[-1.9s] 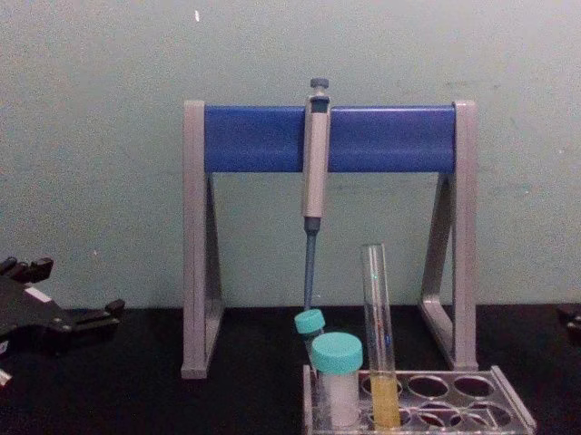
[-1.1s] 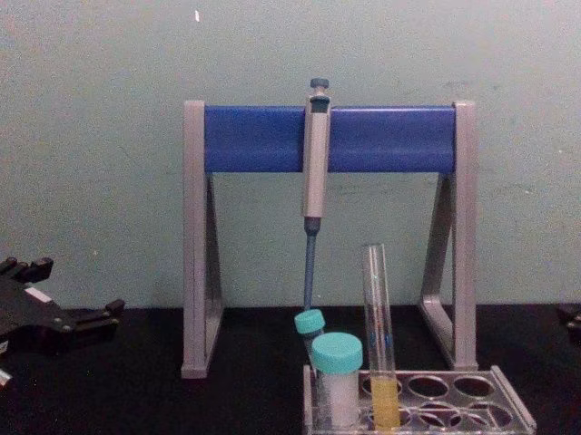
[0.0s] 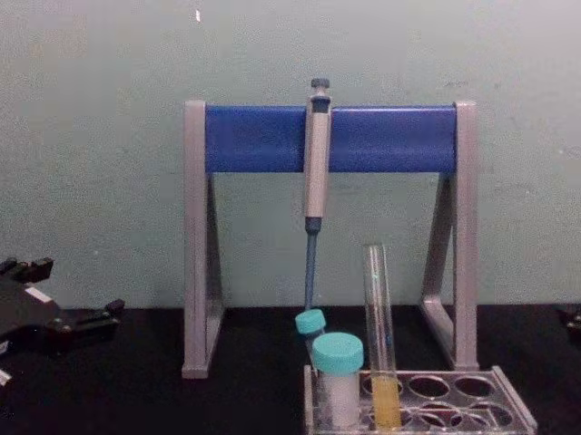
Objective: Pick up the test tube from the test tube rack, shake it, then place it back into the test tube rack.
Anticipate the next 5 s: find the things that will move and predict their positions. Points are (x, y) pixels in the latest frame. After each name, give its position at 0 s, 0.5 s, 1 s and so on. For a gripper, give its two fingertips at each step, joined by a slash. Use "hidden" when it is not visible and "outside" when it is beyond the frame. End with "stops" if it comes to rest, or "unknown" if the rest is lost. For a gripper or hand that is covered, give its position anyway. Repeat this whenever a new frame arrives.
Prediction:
glass test tube with yellow liquid: (381, 346) (381, 346) (381, 346) (381, 346) (381, 346) (381, 346) (381, 346) (382, 346) (386, 345) (389, 343) (392, 335)
robot's right gripper: (565, 311)/outside (549, 313)/outside (483, 312)/(541, 280) (409, 317)/(457, 288) (365, 310)/(413, 278) (350, 320)/(397, 286) (349, 321)/(397, 287) (356, 314)/(390, 290) (369, 306)/(382, 297) (370, 306)/(382, 297) (376, 296)/(388, 288)

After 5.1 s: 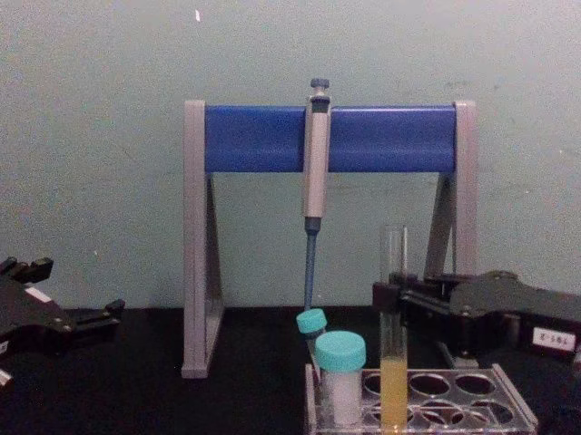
glass test tube with yellow liquid: (393, 333) (407, 282) (422, 237) (433, 236) (452, 250) (414, 233) (443, 231) (426, 253) (404, 223) (427, 233) (422, 240)
robot's right gripper: (378, 291)/(391, 283) (395, 223)/(408, 215) (413, 183)/(426, 177) (416, 174)/(430, 169) (453, 191)/(467, 185) (393, 178)/(406, 173) (449, 175)/(462, 170) (403, 196)/(417, 189) (393, 169)/(407, 164) (432, 172)/(446, 167) (395, 189)/(409, 183)

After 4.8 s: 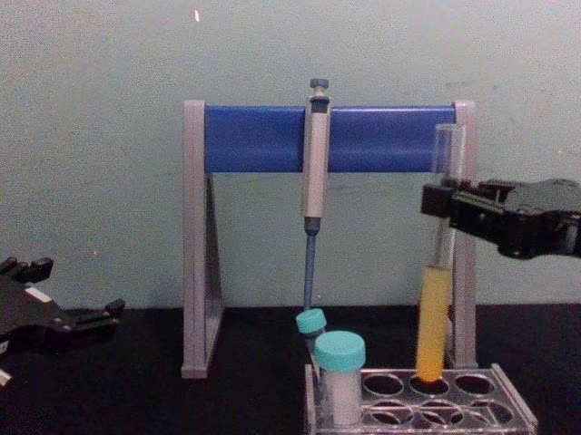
glass test tube with yellow liquid: (439, 252) (395, 222) (409, 213) (413, 215) (413, 234) (406, 261) (401, 288) (397, 315) (393, 343) (393, 346) (392, 349)
robot's right gripper: (426, 195)/(439, 188) (385, 167)/(399, 162) (400, 161)/(414, 156) (402, 162)/(416, 157) (402, 177)/(416, 171) (395, 212)/(408, 205) (383, 245)/(397, 237) (381, 280)/(394, 272) (379, 302)/(392, 293) (379, 313)/(392, 304) (378, 313)/(393, 302)

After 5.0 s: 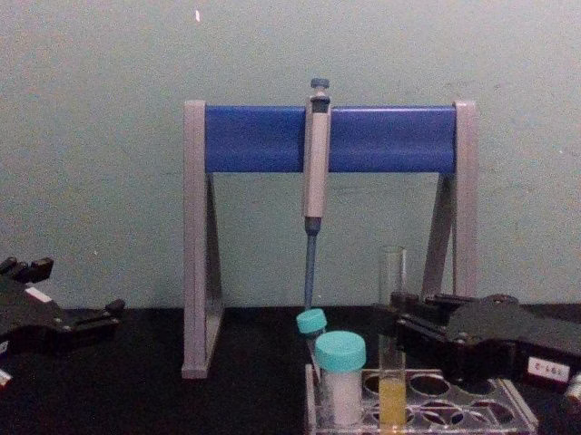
glass test tube with yellow liquid: (392, 349) (384, 347) (377, 346) stops
robot's right gripper: (378, 313)/(393, 302) (362, 320)/(402, 294) (356, 326)/(410, 290) (362, 276)/(416, 246) (460, 183)/(531, 163) (526, 295)/outside (533, 364)/outside (531, 378)/outside stops

